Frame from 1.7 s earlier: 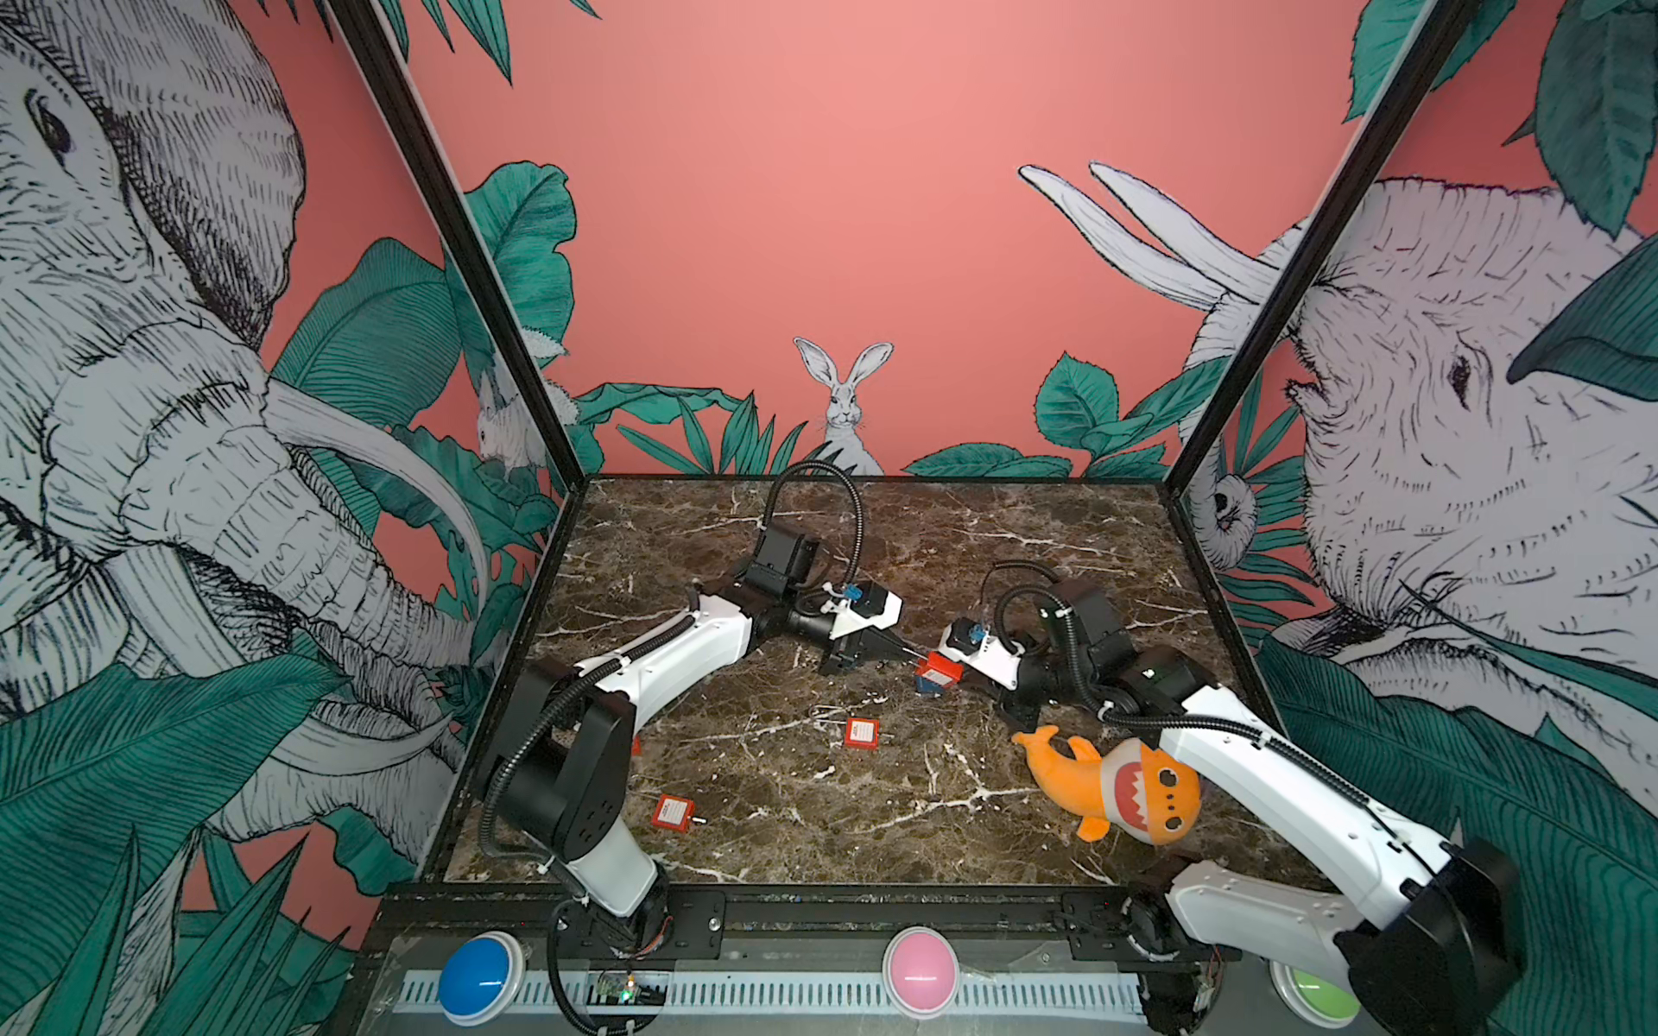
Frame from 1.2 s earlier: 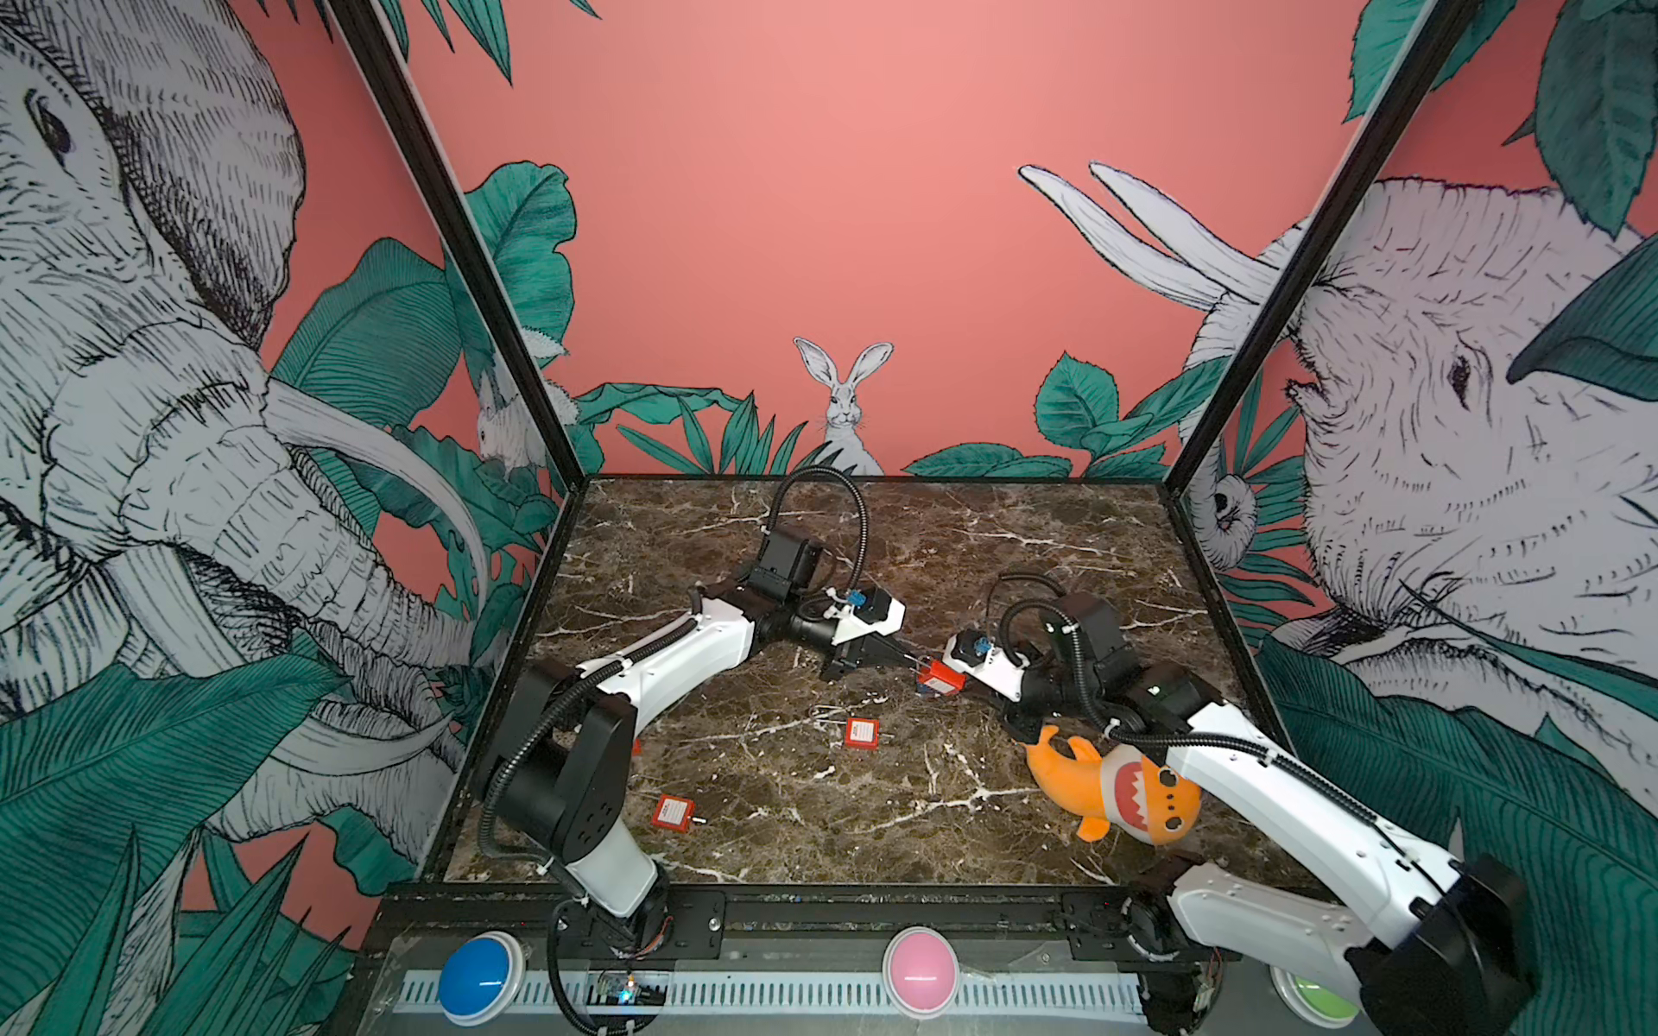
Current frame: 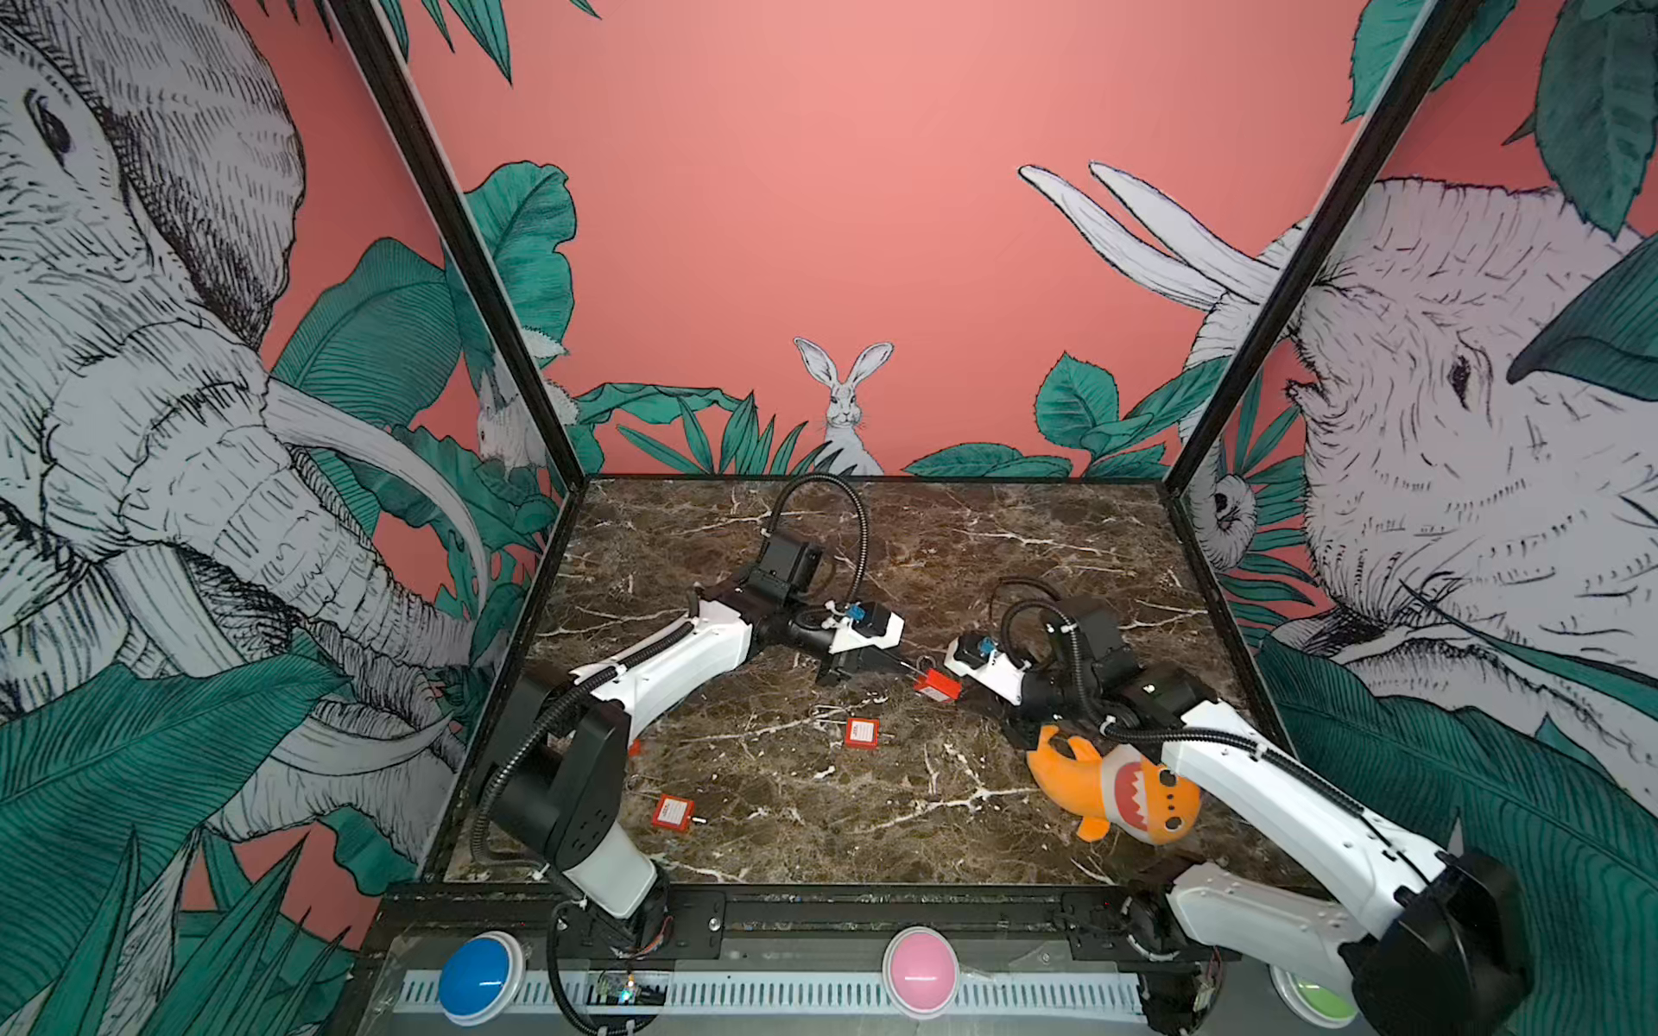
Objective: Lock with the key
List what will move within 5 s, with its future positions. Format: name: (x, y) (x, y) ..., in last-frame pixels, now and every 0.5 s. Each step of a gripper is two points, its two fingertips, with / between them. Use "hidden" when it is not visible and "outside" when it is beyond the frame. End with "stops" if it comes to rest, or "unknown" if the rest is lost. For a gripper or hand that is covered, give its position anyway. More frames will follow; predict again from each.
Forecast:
red padlock: (938, 684) (935, 677) (932, 671) (928, 662) (920, 674) (919, 715) (923, 735) (930, 735) stops
left gripper: (917, 668)/(912, 676) (911, 662)/(906, 670) (906, 655)/(901, 663) (901, 646)/(895, 654) (901, 657)/(894, 663) (910, 693)/(902, 697) (919, 712)/(912, 715) (927, 712)/(919, 714) (932, 710)/(924, 712) (936, 703)/(925, 706) (940, 692)/(925, 697)
right gripper: (956, 684)/(948, 694) (956, 682)/(949, 693) (956, 680)/(950, 692) (958, 681)/(954, 694) (987, 675)/(981, 691) (1021, 679)/(1013, 695) (1033, 687)/(1025, 703) (1032, 690)/(1024, 706) stops

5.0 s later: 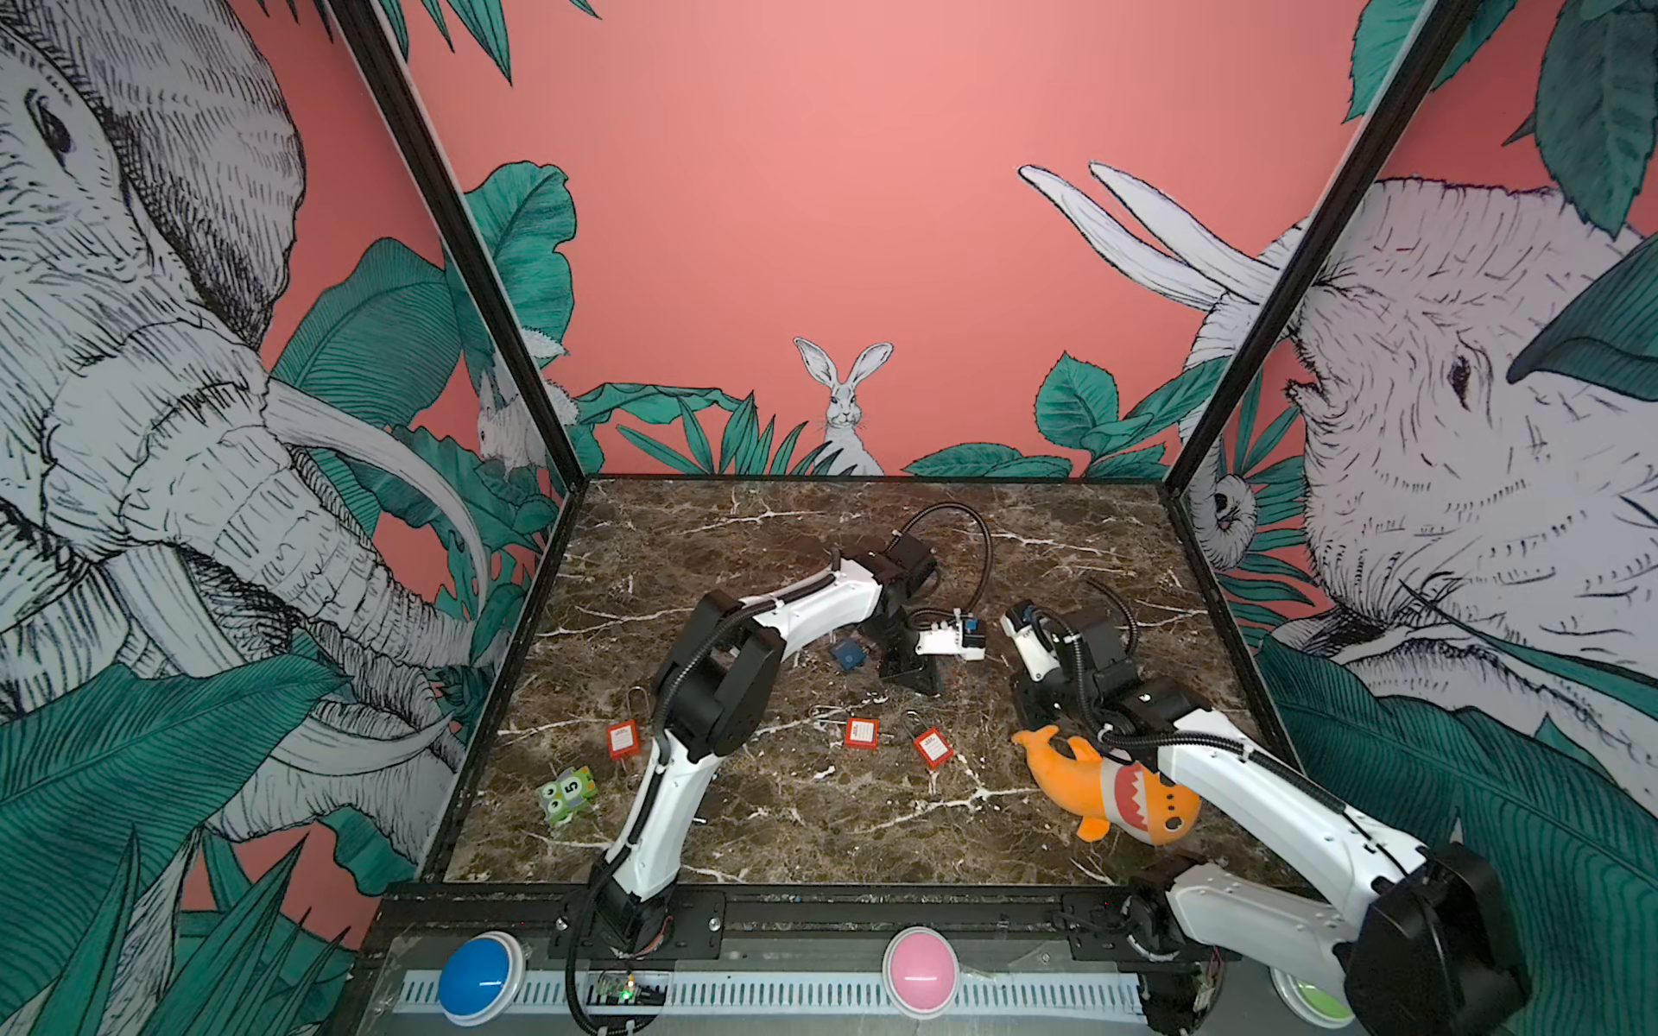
left gripper: (940, 692)/(925, 697) (883, 624)/(865, 637) (881, 622)/(863, 635) (878, 624)/(860, 637) (875, 626)/(857, 639) (873, 628)/(854, 641) (872, 630)/(853, 643) (870, 632)/(852, 645) (870, 627)/(852, 640) (865, 624)/(848, 638) (848, 621)/(832, 636)
right gripper: (1021, 694)/(1013, 710) (987, 736)/(979, 751) (966, 751)/(961, 767) (956, 751)/(948, 766) (946, 751)/(935, 765) (942, 749)/(929, 761) (946, 745)/(932, 755) (951, 741)/(935, 749) (966, 748)/(953, 758) (966, 747)/(953, 756) (946, 728)/(932, 736)

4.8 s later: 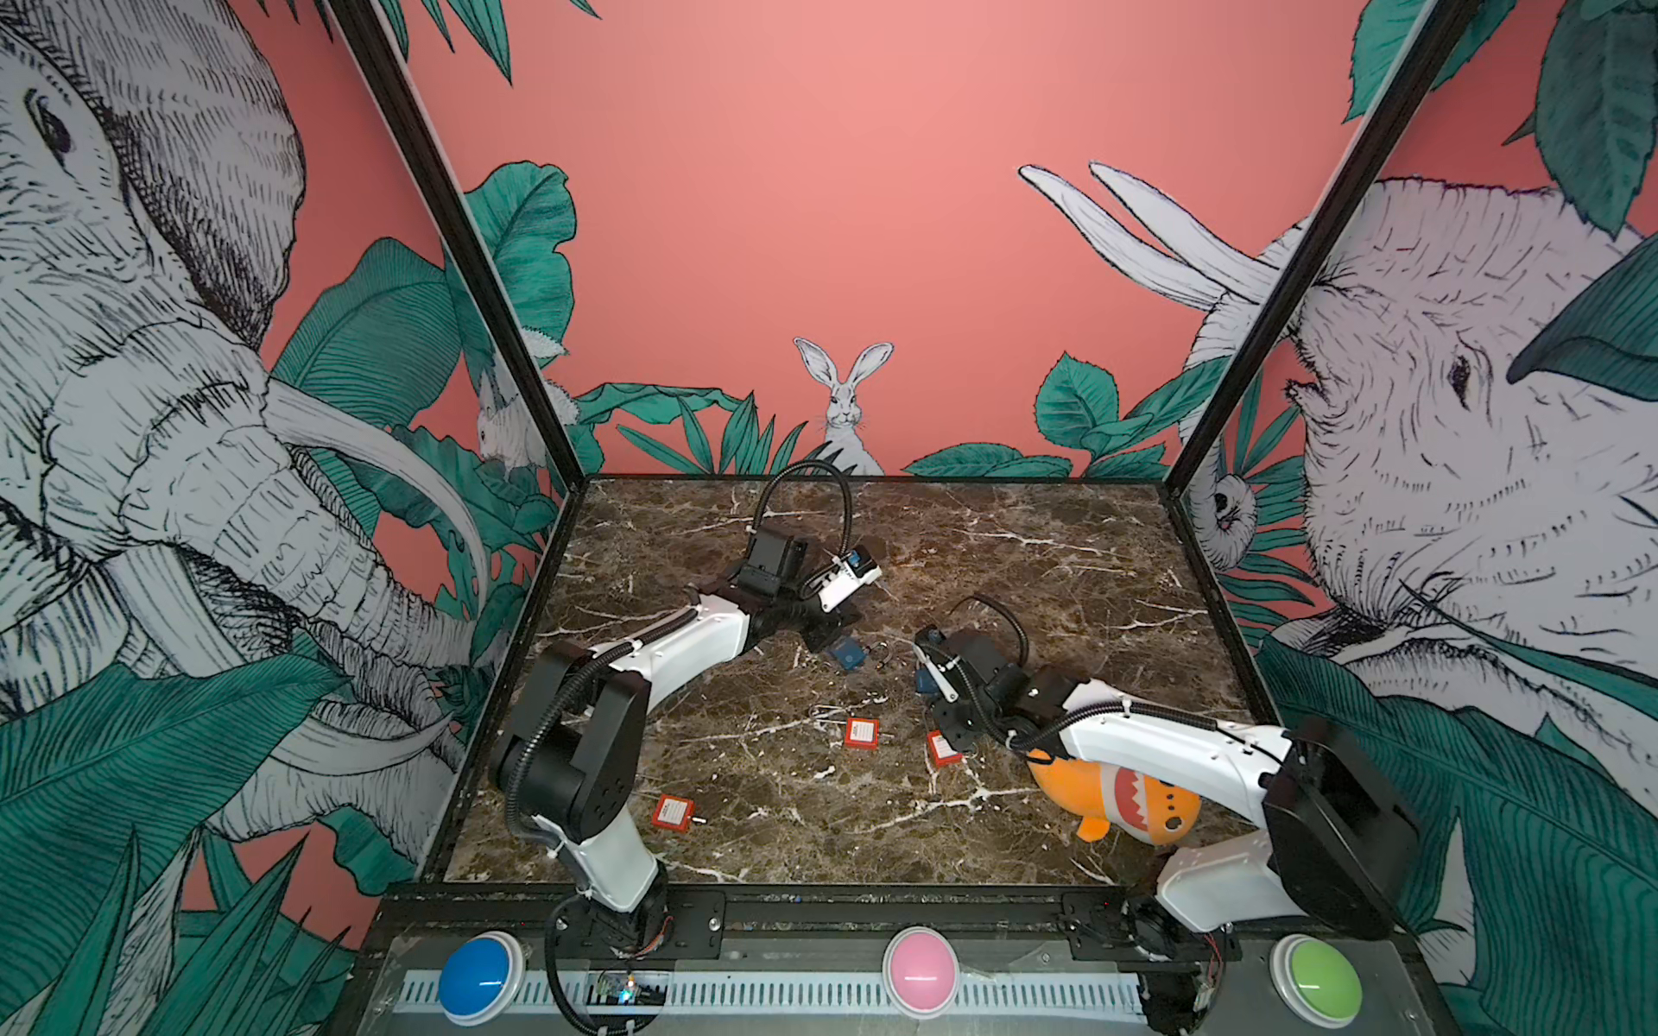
left gripper: (858, 619)/(842, 635) (834, 624)/(817, 639) (823, 630)/(804, 644) (834, 640)/(816, 650) (842, 658)/(826, 668) (831, 664)/(815, 673) (790, 653)/(772, 658) stops
right gripper: (961, 741)/(948, 749) (922, 710)/(908, 717) (902, 690)/(887, 697) (920, 692)/(904, 697) (928, 695)/(912, 698) (920, 690)/(904, 694) (889, 673)/(873, 681) (876, 673)/(860, 679) (868, 676)/(852, 684) stops

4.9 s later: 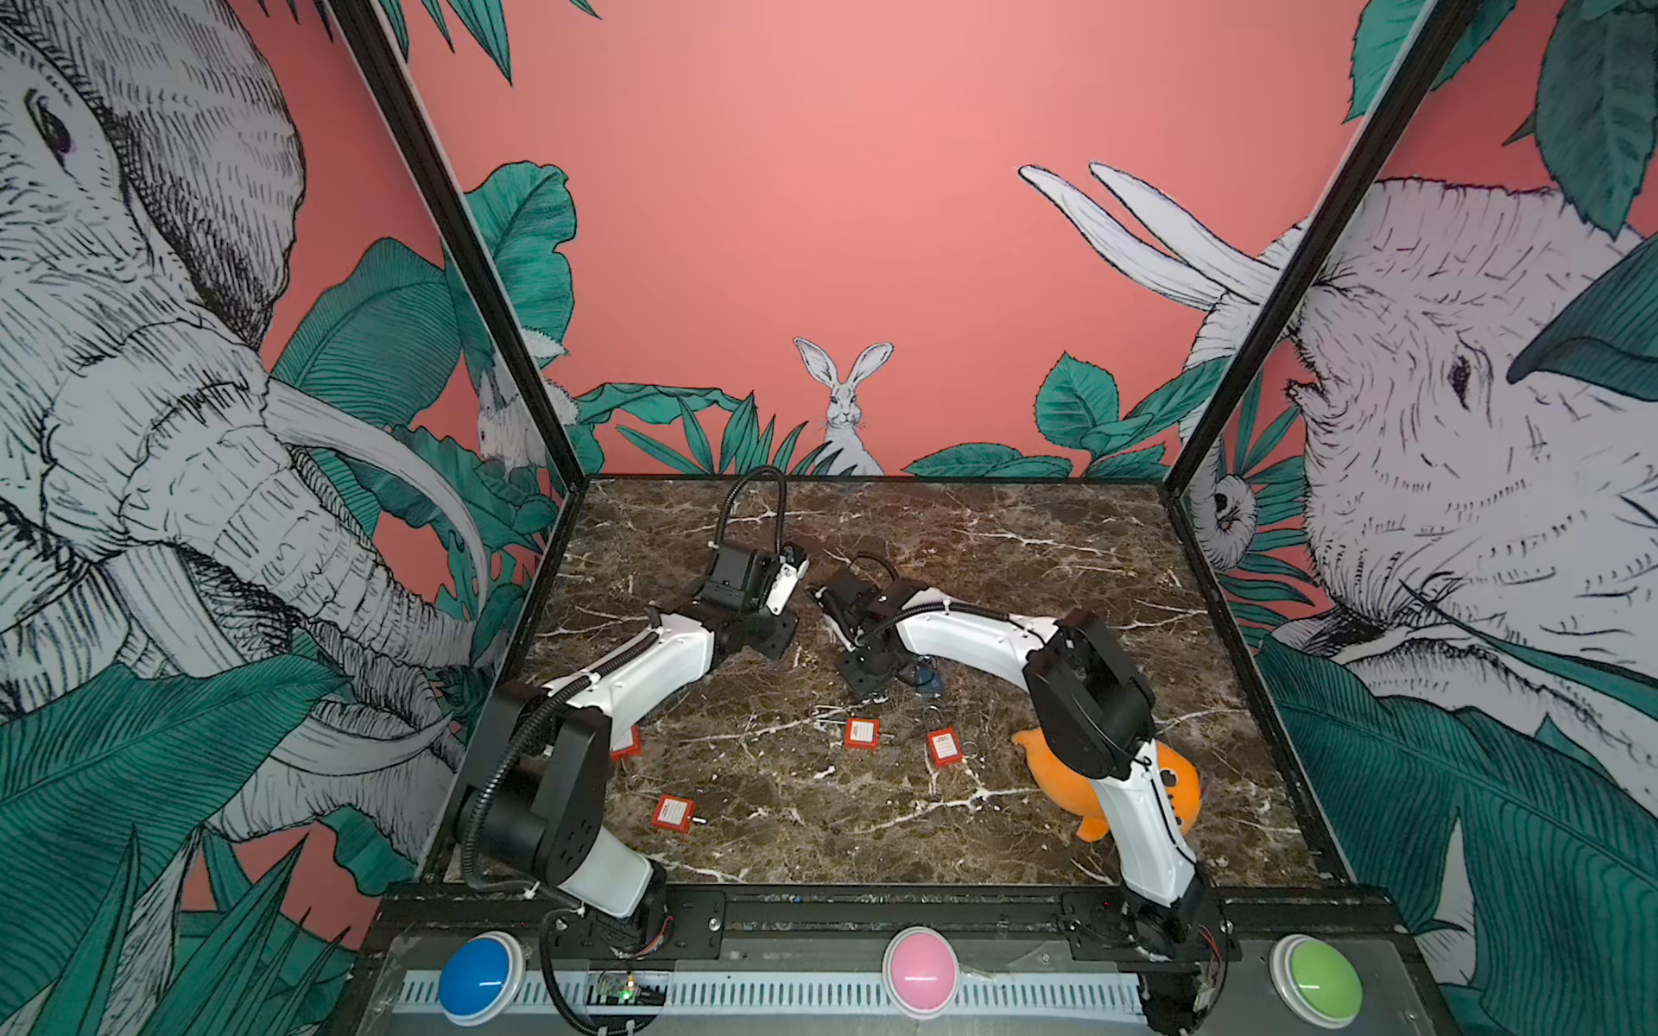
left gripper: (788, 653)/(769, 660) (788, 650)/(769, 658) (788, 650)/(769, 660) (816, 641)/(804, 651) (845, 639)/(839, 648) (856, 640)/(850, 648) (861, 638)/(856, 645) (868, 640)/(863, 647) (874, 642)/(869, 650) (883, 649)/(877, 657) (883, 653)/(878, 660)
right gripper: (870, 686)/(855, 694) (868, 684)/(852, 692) (877, 687)/(862, 693) (895, 659)/(884, 669) (904, 644)/(896, 657) (905, 652)/(897, 664) (908, 657)/(900, 668) (912, 655)/(904, 667) (916, 653)/(908, 666) (922, 661)/(914, 673) (922, 666)/(914, 676)

